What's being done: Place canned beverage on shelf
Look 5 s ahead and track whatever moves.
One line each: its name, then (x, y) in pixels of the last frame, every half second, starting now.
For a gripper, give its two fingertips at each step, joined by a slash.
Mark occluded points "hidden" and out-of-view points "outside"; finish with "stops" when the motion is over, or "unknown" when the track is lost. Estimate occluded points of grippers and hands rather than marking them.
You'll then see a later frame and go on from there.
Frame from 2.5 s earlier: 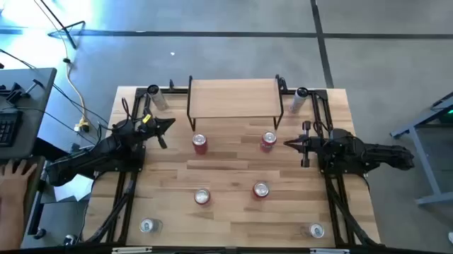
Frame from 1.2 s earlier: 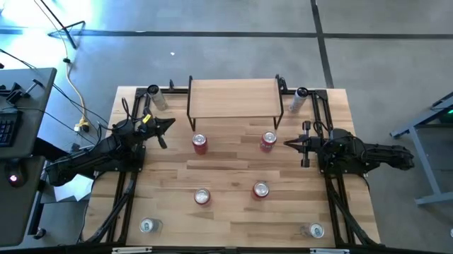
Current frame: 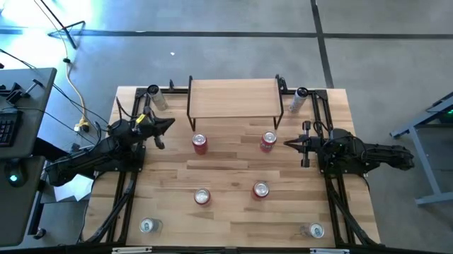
robot's left gripper: (176, 121)/(176, 121) (180, 129)/(180, 129) (190, 130)/(190, 130) (196, 127)/(197, 134) (198, 127)/(201, 138) (194, 122)/(198, 133) (197, 121)/(198, 127) (198, 129)/(199, 131) (196, 131)/(200, 146) (198, 129)/(202, 144) (196, 133)/(200, 146)

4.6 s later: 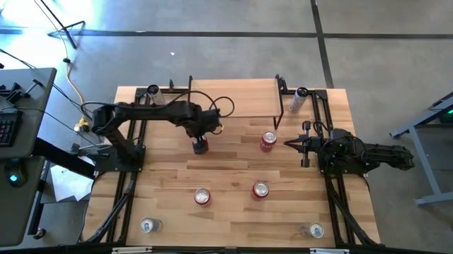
red soda can: (200, 144) (200, 144) (205, 133) (215, 113) (223, 100) (220, 98) (216, 97) (213, 95) stops
robot's left gripper: (198, 130)/(202, 144) (196, 133)/(199, 145) (200, 126)/(204, 138) (213, 97)/(219, 108) (216, 90)/(222, 100) (207, 87)/(213, 97) (206, 86)/(213, 95) (206, 84)/(213, 95) (207, 86)/(214, 97) (208, 88)/(215, 101) (207, 81)/(214, 97)

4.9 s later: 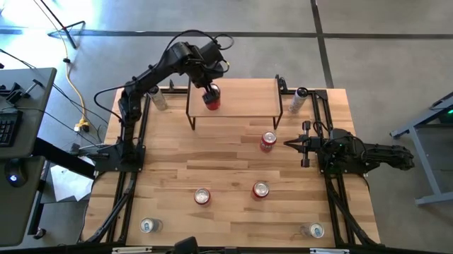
red soda can: (212, 97) (212, 97) (212, 97) (212, 97) (218, 98) (229, 99) (232, 101) (232, 101) (232, 101) (240, 95) (243, 94)
robot's left gripper: (208, 84)/(215, 99) (208, 76)/(215, 90) (205, 98)/(210, 109) (193, 98)/(197, 102) (207, 94)/(207, 94) (223, 94)/(223, 94) (218, 92)/(218, 92) (221, 90)/(221, 90) (222, 89)/(222, 89) (223, 91)/(223, 91) (236, 94)/(236, 94)
robot's right gripper: (284, 143)/(284, 143) (284, 143)/(284, 143) (284, 143)/(284, 143) (286, 140)/(286, 140) (288, 132)/(288, 132) (286, 123)/(286, 123) (279, 121)/(281, 119) (242, 115)/(242, 114) (221, 107)/(221, 107) (244, 98)/(244, 98) (252, 109)/(252, 109)

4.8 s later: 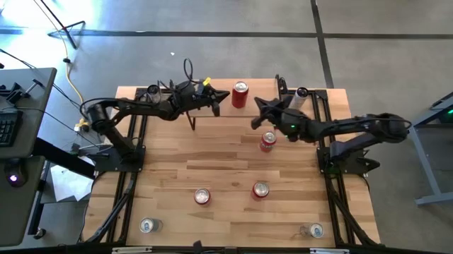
red soda can: (240, 95) (248, 94) (251, 93) (251, 93) (256, 87) (263, 82) (267, 79) (270, 78) stops
robot's left gripper: (230, 93)/(230, 93) (241, 96)/(241, 96) (242, 96)/(242, 96) (226, 86)/(226, 86) (219, 90)/(219, 90) (219, 90)/(219, 90) (219, 90)/(219, 90) (219, 90)/(219, 90) (221, 93)/(221, 93) stops
robot's right gripper: (256, 99)/(256, 99) (247, 109)/(247, 109) (245, 100)/(245, 100) (236, 95)/(236, 95) (245, 90)/(245, 90) (252, 84)/(252, 84) (260, 79)/(260, 79) (259, 81)/(259, 81) (297, 91)/(297, 91) (299, 95)/(304, 90) (299, 94)/(308, 88)

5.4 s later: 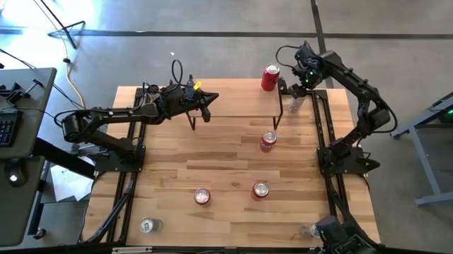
robot's right gripper: (297, 95)/(306, 89) (298, 93)/(307, 86) (297, 95)/(305, 88) (296, 96)/(305, 89) (300, 96)/(308, 89) (306, 93)/(307, 92) (303, 95)/(310, 87) (296, 96)/(305, 88) stops

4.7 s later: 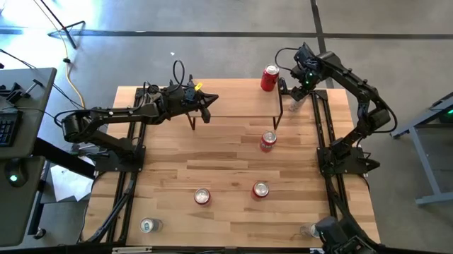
red soda can: (270, 78) (270, 78) (270, 78) (270, 78) (267, 79) (263, 81) stops
tall silver can: (299, 100) (299, 100) (299, 100) (304, 105) (295, 109) (284, 114) (271, 109) (261, 101) (259, 99) stops
robot's left gripper: (218, 96)/(218, 96) (218, 96)/(218, 96) (218, 96)/(218, 96) (218, 97)/(218, 97) (217, 94)/(217, 94) (216, 94)/(216, 94) (219, 100)/(219, 100) (221, 103)/(221, 103) stops
robot's right gripper: (296, 97)/(306, 88) (297, 94)/(306, 85) (297, 99)/(306, 90) (301, 101)/(308, 94) (296, 100)/(304, 94) (293, 115)/(300, 108) (272, 108)/(279, 101) (265, 99)/(272, 90) (260, 100)/(268, 90) (258, 94)/(266, 84) (258, 95)/(266, 86)

